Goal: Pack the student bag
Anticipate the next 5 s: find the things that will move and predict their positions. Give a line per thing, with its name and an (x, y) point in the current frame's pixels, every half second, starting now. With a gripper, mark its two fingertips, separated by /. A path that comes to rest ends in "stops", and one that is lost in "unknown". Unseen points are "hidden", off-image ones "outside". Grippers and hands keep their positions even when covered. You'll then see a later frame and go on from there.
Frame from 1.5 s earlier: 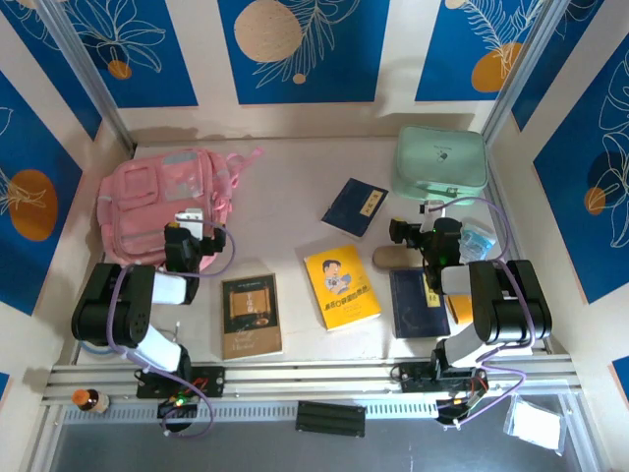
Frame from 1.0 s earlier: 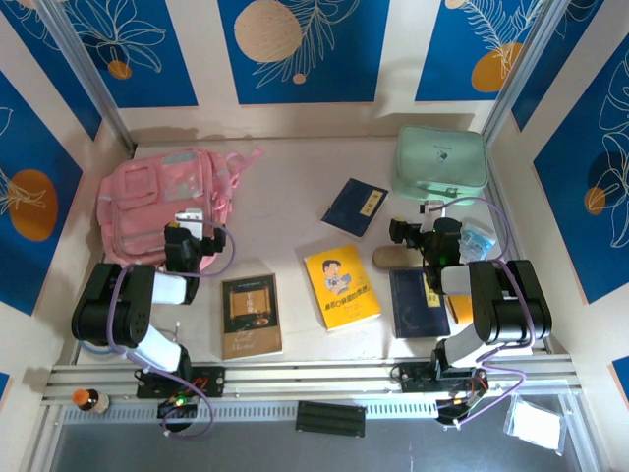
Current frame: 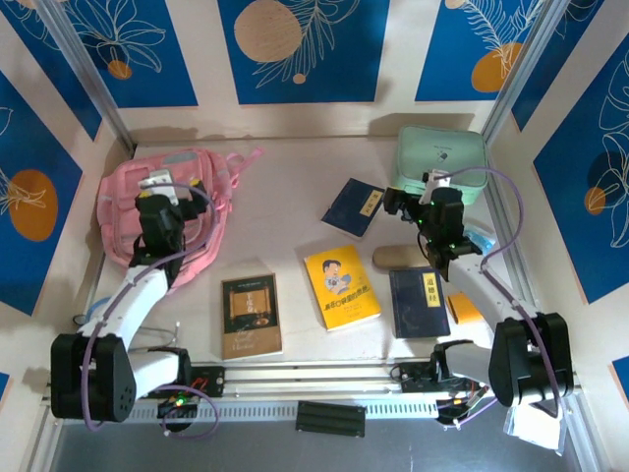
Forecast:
pink backpack: (165, 215) (166, 216) (166, 217) (193, 215) (221, 212) (237, 209) (236, 206) (255, 194) (260, 192) stops
robot's left gripper: (156, 192)/(193, 184) (175, 191)/(208, 180) (191, 196)/(219, 188) (232, 199)/(260, 203) (254, 193)/(282, 195) (219, 254)/(246, 244) (227, 273)/(250, 258) (223, 247)/(244, 232) (219, 229)/(247, 218) (269, 237)/(293, 234) (286, 232)/(296, 231)
robot's right gripper: (393, 190)/(426, 195) (343, 205)/(372, 210) (331, 209)/(360, 214) (329, 214)/(357, 221) (327, 210)/(353, 221) (295, 201)/(312, 211) (295, 207)/(298, 209) (307, 206)/(307, 206) (306, 214)/(307, 214) stops

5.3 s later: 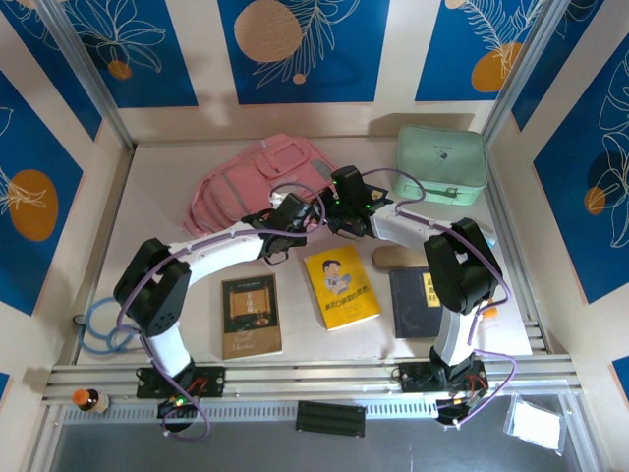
robot's left gripper: (286, 231)/(294, 231) (287, 228)/(292, 228) (282, 230)/(283, 230) (248, 246)/(249, 246) (251, 245)/(255, 245) (230, 250)/(231, 250) (251, 243)/(252, 242) (281, 240)/(282, 240) (282, 242)/(283, 242) (249, 250)/(250, 251) (252, 253)/(253, 253)
robot's right gripper: (308, 211)/(308, 211) (307, 210)/(307, 210) (309, 210)/(309, 210) (312, 211)/(312, 211) (312, 212)/(312, 212) (314, 203)/(314, 204) (315, 188)/(328, 199) (309, 212)/(324, 228) (296, 226)/(303, 234) (305, 228)/(305, 229) (294, 215)/(294, 216)

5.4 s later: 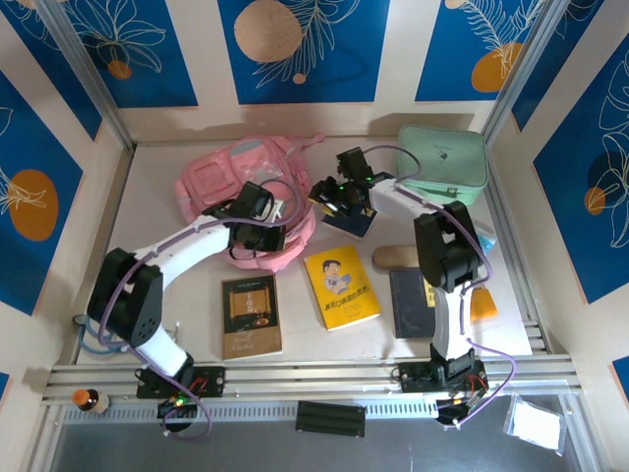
pink backpack: (249, 203) (252, 200) (251, 200) (251, 200) (251, 200) (251, 200) (249, 199) (240, 199) (231, 200) stops
robot's left gripper: (281, 245)/(282, 245) (297, 239)/(298, 239) (297, 242)/(297, 242) (286, 251)/(286, 251) (250, 253)/(250, 253) (220, 252)/(221, 252) (203, 246)/(204, 246) (174, 236)/(189, 231) (200, 231)/(222, 221) (266, 251)/(293, 244) (299, 268)/(324, 258)
robot's right gripper: (312, 200)/(323, 208) (304, 218)/(321, 233) (301, 227)/(311, 237) (310, 233)/(311, 234) (312, 232)/(312, 233) (312, 231)/(312, 231) (309, 230)/(310, 230) (290, 233)/(291, 233) (289, 228)/(305, 232) (336, 254)/(352, 259) (343, 250)/(357, 257)

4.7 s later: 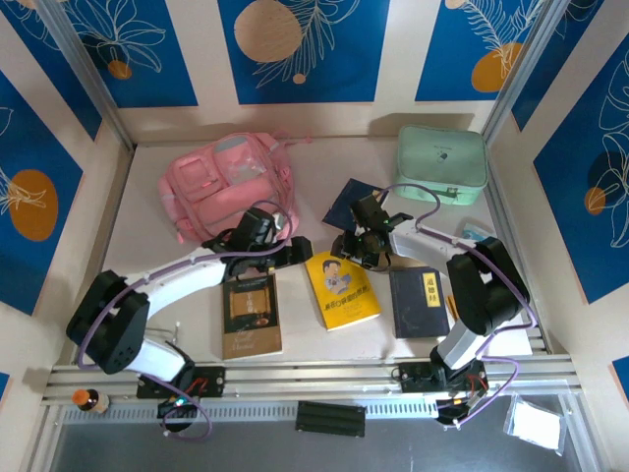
yellow book: (342, 286) (342, 286) (342, 286) (343, 286) (347, 286) (346, 280) (334, 264) (314, 232) (293, 192) (292, 182) (292, 181)
robot's left gripper: (283, 260)/(309, 252) (305, 271)/(326, 262) (306, 276)/(323, 267) (310, 277)/(325, 267) (319, 272)/(327, 265) (325, 266)/(329, 261) (321, 256)/(323, 254) (275, 209)/(276, 206) (265, 186)/(266, 184) (266, 175)/(267, 172) (263, 175)/(264, 172)
robot's right gripper: (338, 255)/(353, 260) (342, 250)/(356, 257) (341, 252)/(355, 260) (341, 253)/(355, 261) (343, 252)/(356, 260) (344, 250)/(356, 257) (348, 239)/(362, 249) (345, 214)/(359, 229) (334, 197)/(343, 216) (318, 189)/(324, 209) (315, 187)/(316, 201)

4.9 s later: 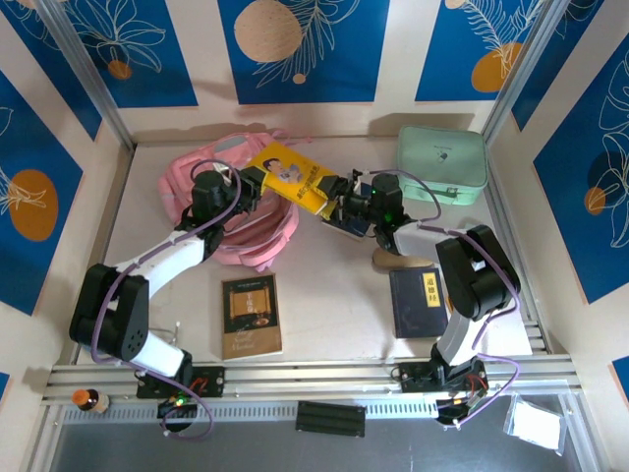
pink backpack: (230, 200) (230, 200) (230, 200) (230, 200) (230, 200) (230, 200) (231, 199) (235, 201) (246, 204) (255, 206) (261, 206)
yellow book: (292, 180) (291, 184) (316, 186) (325, 190) (334, 194) (340, 197) (341, 202) (347, 205) (344, 211) (315, 216) (290, 205)
robot's left gripper: (265, 174)/(265, 171) (260, 181)/(261, 178) (221, 216)/(246, 201) (224, 204)/(254, 210) (235, 216)/(250, 226) (239, 219)/(251, 229) (243, 222)/(250, 229) (244, 211)/(245, 211) (245, 191)/(246, 191) (258, 188)/(258, 189) (261, 174)/(261, 175)
robot's right gripper: (313, 185)/(316, 201) (316, 192)/(317, 195) (337, 192)/(338, 194) (350, 199)/(351, 200) (358, 201)/(359, 203) (359, 201)/(361, 203) (359, 202)/(360, 204) (368, 209)/(369, 210) (368, 212)/(370, 214) (336, 221)/(338, 223) (304, 193)/(306, 195)

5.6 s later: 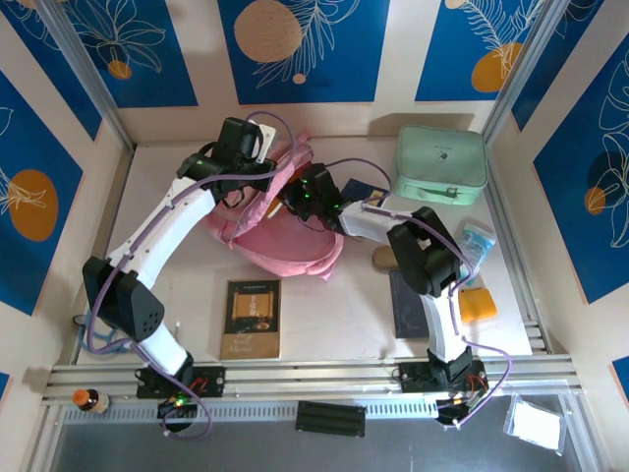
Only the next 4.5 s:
pink backpack: (267, 206) (252, 205) (236, 204) (230, 204) stops
small navy book: (355, 207) (355, 207) (355, 207) (355, 207) (355, 208) (352, 215) (345, 237) (340, 251) stops
robot's left gripper: (265, 168)/(265, 169) (256, 176)/(257, 176) (231, 197)/(245, 198) (235, 201)/(265, 195) (247, 203)/(274, 192) (266, 202)/(292, 188) (275, 205)/(300, 195) (303, 222)/(331, 220) (316, 236)/(342, 235) (314, 248)/(334, 247)
robot's right gripper: (279, 194)/(281, 197) (281, 209)/(293, 220) (326, 200)/(343, 211) (332, 190)/(350, 201) (330, 196)/(349, 205) (327, 210)/(346, 218) (319, 245)/(338, 253) (350, 225)/(362, 231) (356, 230)/(366, 235) (355, 238)/(366, 243)

